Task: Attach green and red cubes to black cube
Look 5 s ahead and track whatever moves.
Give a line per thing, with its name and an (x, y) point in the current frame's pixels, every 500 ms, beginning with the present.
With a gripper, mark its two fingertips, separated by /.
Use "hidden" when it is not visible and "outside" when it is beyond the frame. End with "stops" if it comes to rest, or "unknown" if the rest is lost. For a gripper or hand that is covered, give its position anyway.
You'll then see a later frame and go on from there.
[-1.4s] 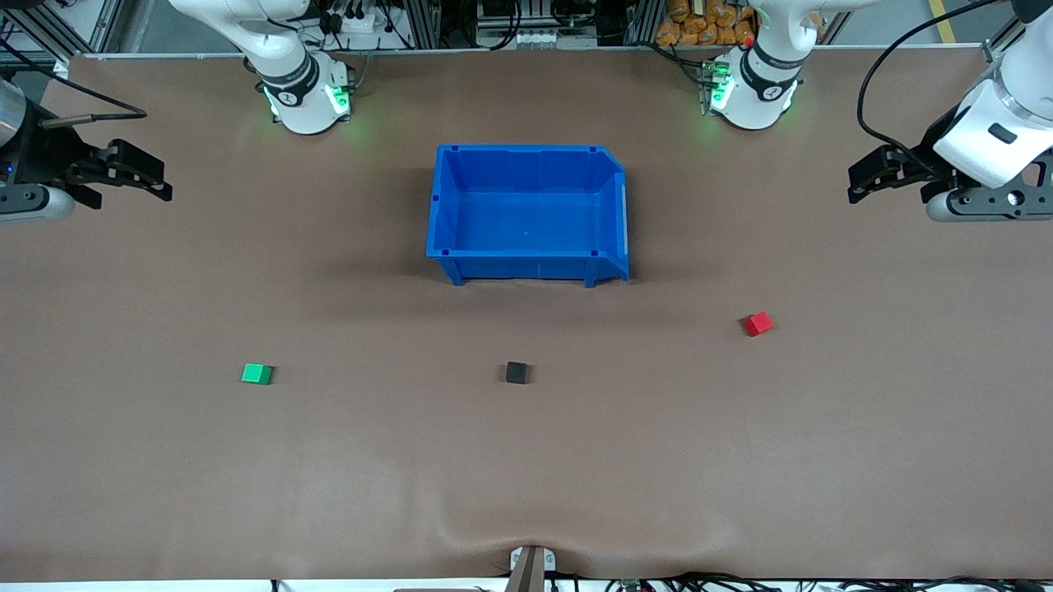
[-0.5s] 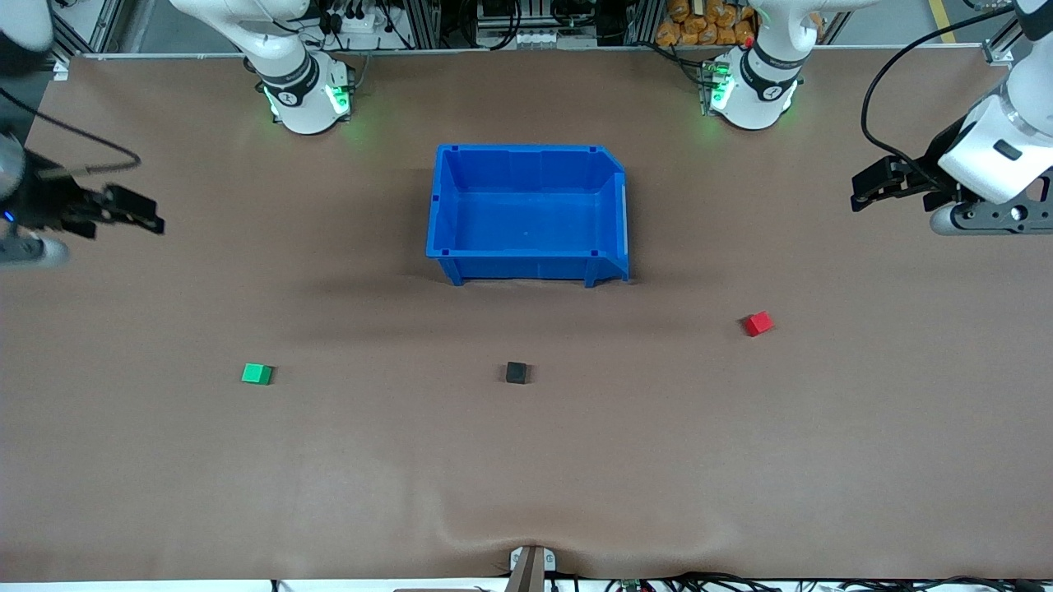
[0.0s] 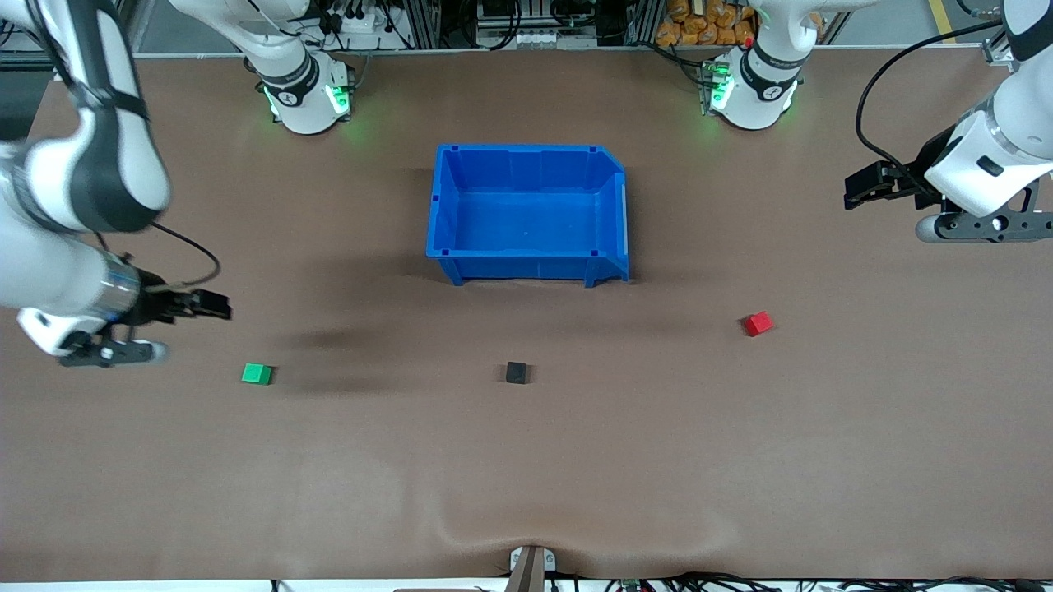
green cube: (257, 373) (257, 373) (257, 373) (257, 373) (257, 373) (260, 374) (268, 377) (295, 396) (343, 403) (422, 388) (473, 379)
robot's left gripper: (854, 209)/(921, 207) (842, 221)/(905, 218) (824, 243)/(883, 240) (807, 260)/(863, 255) (796, 269)/(849, 264) (784, 278)/(835, 273) (769, 297)/(816, 291) (763, 314)/(806, 304) (764, 323)/(803, 308) (759, 333)/(792, 315) (756, 336)/(784, 321)
robot's right gripper: (175, 317)/(228, 314) (203, 353)/(250, 350) (216, 370)/(260, 369) (227, 369)/(270, 370) (236, 370)/(277, 372) (250, 372)/(269, 373) (258, 377)/(276, 373) (283, 407)/(301, 395) (322, 414)/(334, 395) (424, 396)/(428, 376) (461, 387)/(464, 369)

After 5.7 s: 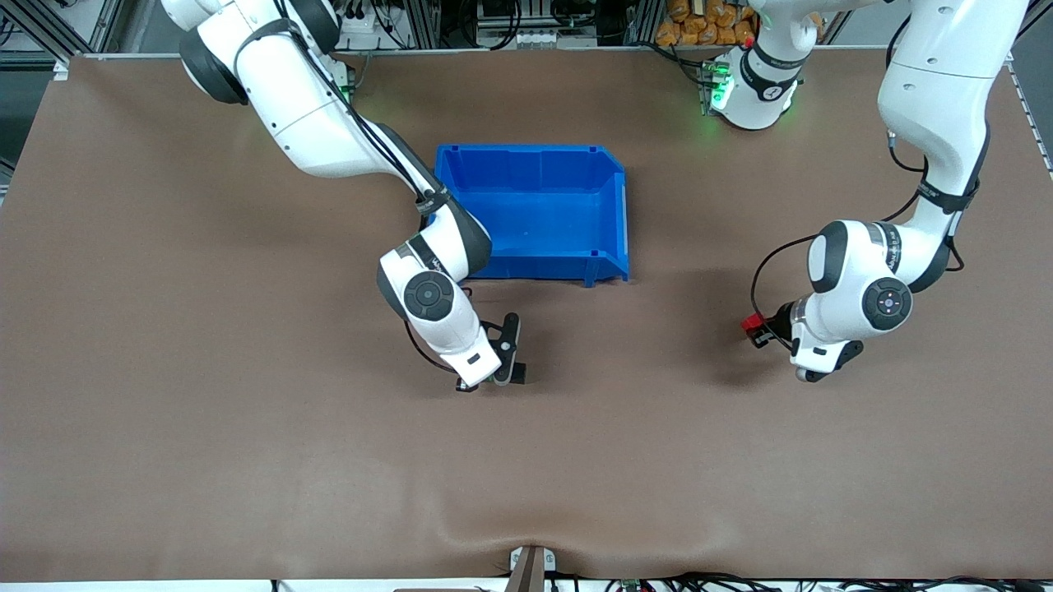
red cube: (754, 326) (727, 338) (701, 350) (675, 362) (641, 368) (593, 366) (549, 373) (530, 370) stops
robot's left gripper: (756, 333)/(770, 324) (745, 343)/(759, 332) (731, 354)/(744, 341) (681, 371)/(690, 355) (647, 377)/(653, 359) (598, 375)/(603, 357) (556, 382)/(560, 364) (538, 378)/(541, 360) (538, 377)/(539, 359) (539, 385)/(541, 352) (581, 386)/(597, 340)
robot's right gripper: (479, 378)/(482, 360) (488, 377)/(491, 360) (489, 378)/(493, 361) (491, 377)/(494, 360) (490, 382)/(496, 352) (457, 396)/(471, 353) (360, 426)/(389, 381) (194, 405)/(246, 365) (92, 312)/(156, 284) (87, 218)/(153, 207) (64, 196)/(128, 194)

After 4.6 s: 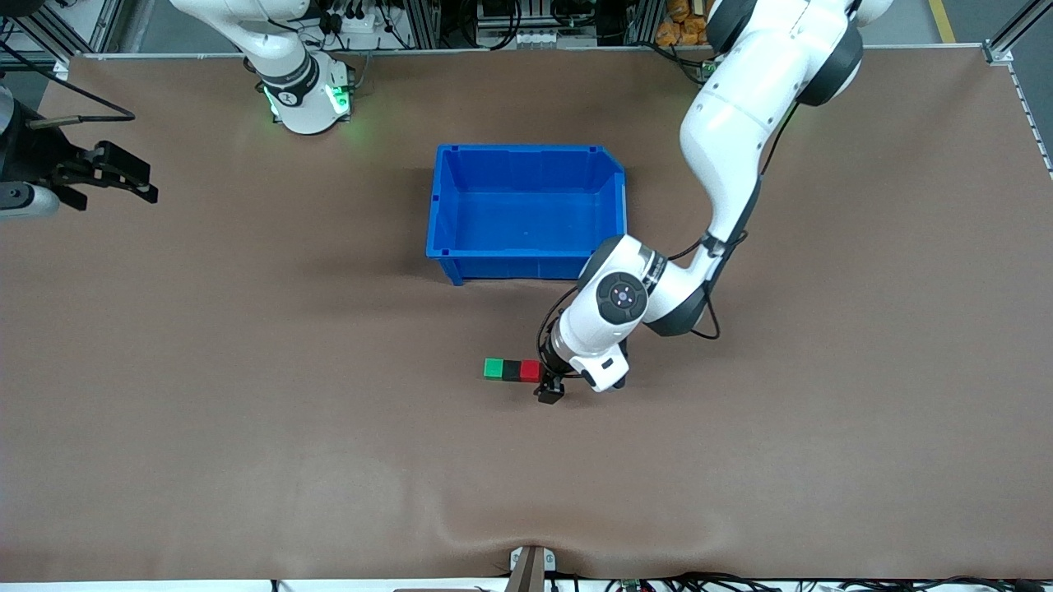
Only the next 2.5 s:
robot's left gripper: (542, 388)/(546, 350) (601, 385)/(622, 339) (749, 346)/(791, 306) (845, 297)/(904, 275) (857, 208)/(925, 199) (862, 171)/(931, 165)
robot's right gripper: (90, 207)/(155, 199) (60, 196)/(125, 194) (59, 206)/(125, 204) (58, 213)/(125, 212) stops

